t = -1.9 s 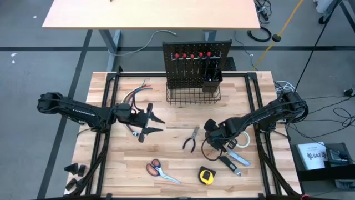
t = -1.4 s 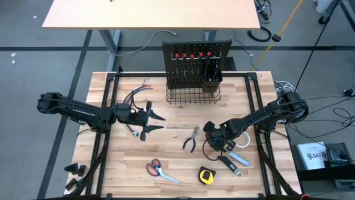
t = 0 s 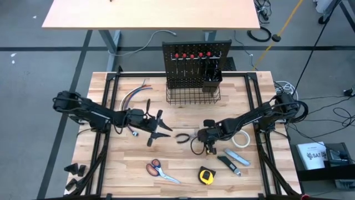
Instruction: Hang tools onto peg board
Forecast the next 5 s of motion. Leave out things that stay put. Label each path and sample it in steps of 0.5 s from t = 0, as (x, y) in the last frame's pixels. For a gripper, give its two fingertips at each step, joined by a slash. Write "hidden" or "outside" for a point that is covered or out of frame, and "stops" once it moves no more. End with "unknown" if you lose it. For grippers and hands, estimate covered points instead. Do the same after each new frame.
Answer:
small silver wrench: hidden hidden (181, 139) (181, 135) (181, 132) (181, 132) (182, 133) (189, 126) (211, 97) (218, 75) (218, 70)
robot's left gripper: (172, 131)/(171, 137) (172, 136)/(172, 136) (166, 145)/(166, 145) (173, 134)/(173, 134) (174, 131)/(174, 131) (176, 132)/(176, 132) (178, 132)/(178, 132) (169, 127)/(169, 128) (166, 125)/(165, 125) stops
robot's right gripper: (203, 141)/(202, 141) (197, 142)/(197, 142) (186, 142)/(186, 142) (186, 133)/(186, 133) (186, 133)/(186, 133) (186, 133)/(186, 133) (186, 133)/(186, 132) (191, 128)/(191, 127) (209, 94)/(210, 94) (220, 73)/(220, 73) (218, 71)/(218, 71)

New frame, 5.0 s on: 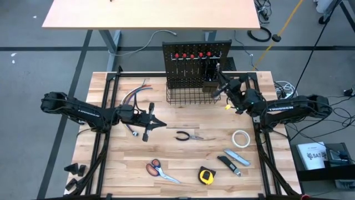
black-handled needle-nose pliers: (188, 136) (188, 136) (188, 136) (188, 136) (188, 136) (188, 136) (188, 136) (188, 136) (188, 135) (193, 127) (194, 122)
small silver wrench: (218, 70) (217, 72) (212, 74) stops
robot's left gripper: (167, 125)/(167, 126) (167, 125)/(167, 126) (167, 125)/(167, 126) (167, 126)/(167, 126) (168, 134)/(168, 135) (179, 142)/(178, 142) (179, 141)/(178, 143) (180, 139)/(178, 142) (180, 137)/(178, 140) (179, 131)/(178, 134) (180, 130)/(179, 134)
robot's right gripper: (218, 71)/(218, 71) (218, 75)/(220, 74) (218, 75)/(224, 72) (220, 77)/(226, 74) (201, 125)/(201, 119) (197, 143)/(197, 137) (191, 140)/(192, 133) (191, 141)/(192, 134) (192, 140)/(193, 138) (197, 128)/(198, 126) (200, 121)/(201, 120)

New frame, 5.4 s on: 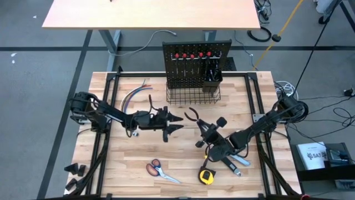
black-handled needle-nose pliers: (195, 119) (191, 119) (186, 120) (184, 120) (183, 121) (183, 131) (183, 138) (182, 139) (182, 140) (180, 138) (189, 127)
robot's left gripper: (183, 120)/(184, 127) (183, 118)/(184, 124) (183, 117)/(184, 123) (183, 121)/(183, 122) (182, 120)/(183, 122) (181, 137)/(181, 138) (181, 139)/(180, 140) (180, 140)/(179, 142) (181, 140)/(180, 142) (181, 139)/(180, 141) (182, 127)/(182, 135)
robot's right gripper: (198, 121)/(199, 120) (192, 121)/(194, 119) (187, 124)/(188, 122) (186, 124)/(187, 122) (183, 128)/(188, 120) (187, 135)/(190, 125) (182, 140)/(183, 130) (182, 137)/(184, 127) (178, 141)/(179, 132) (180, 136)/(180, 135) (183, 131)/(184, 130)

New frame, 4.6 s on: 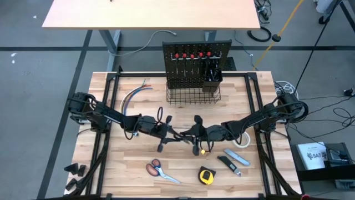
black-handled needle-nose pliers: (180, 138) (191, 125) (194, 124) (189, 128) (187, 130) (185, 135) (180, 136) (176, 139) (179, 137) (182, 140) (184, 141)
robot's left gripper: (182, 136)/(180, 141) (182, 125)/(181, 134) (181, 125)/(180, 134) (182, 126)/(182, 135) (182, 133)/(181, 134) (180, 140)/(180, 141) (180, 140)/(180, 140) (179, 143)/(179, 143) (179, 143)/(178, 144) (178, 142)/(178, 143) (177, 145)/(176, 147)
robot's right gripper: (180, 136)/(180, 135) (187, 127)/(188, 125) (198, 119)/(198, 118) (191, 125)/(191, 124) (189, 125)/(189, 123) (188, 130)/(188, 129) (182, 131)/(182, 130) (176, 136)/(176, 135) (179, 134)/(179, 132) (183, 136)/(183, 135) (183, 135)/(183, 134)

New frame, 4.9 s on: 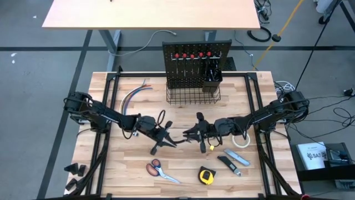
black-handled needle-nose pliers: (184, 141) (184, 141) (184, 141) (184, 141) (184, 142) (184, 135) (184, 126) stops
robot's left gripper: (177, 146)/(176, 147) (179, 136)/(177, 143) (181, 137)/(178, 147) (180, 141)/(179, 145) (179, 145)/(178, 146) (181, 137)/(180, 139) (180, 130)/(180, 132) stops
robot's right gripper: (183, 135)/(183, 134) (183, 135)/(183, 134) (183, 135)/(183, 134) (183, 135)/(183, 134) (183, 136)/(183, 132) (188, 129)/(189, 120) (189, 131)/(191, 123) (185, 132)/(187, 123) (181, 130)/(183, 122) stops

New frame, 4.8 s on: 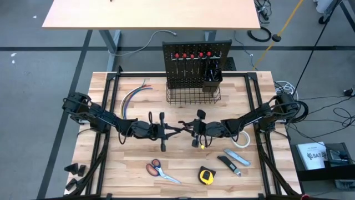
black-handled needle-nose pliers: (184, 127) (184, 126) (184, 126) (184, 125) (197, 105) (210, 85) (215, 74) (215, 74) (214, 76) stops
robot's left gripper: (181, 129)/(181, 131) (181, 126)/(181, 127) (180, 126)/(181, 127) (179, 121)/(180, 127) (176, 119)/(178, 127) (175, 119)/(177, 127) (175, 119)/(177, 127) (175, 119)/(177, 127) (175, 118)/(177, 127) (175, 118)/(177, 127) (177, 129)/(176, 138)
robot's right gripper: (182, 128)/(182, 125) (181, 128)/(182, 123) (182, 127)/(183, 124) (182, 126)/(183, 123) (188, 118)/(189, 116) (210, 89)/(211, 87) (214, 71)/(216, 69) (217, 76)/(219, 74) (214, 78)/(221, 74) (217, 76)/(228, 71) (209, 111)/(208, 99)

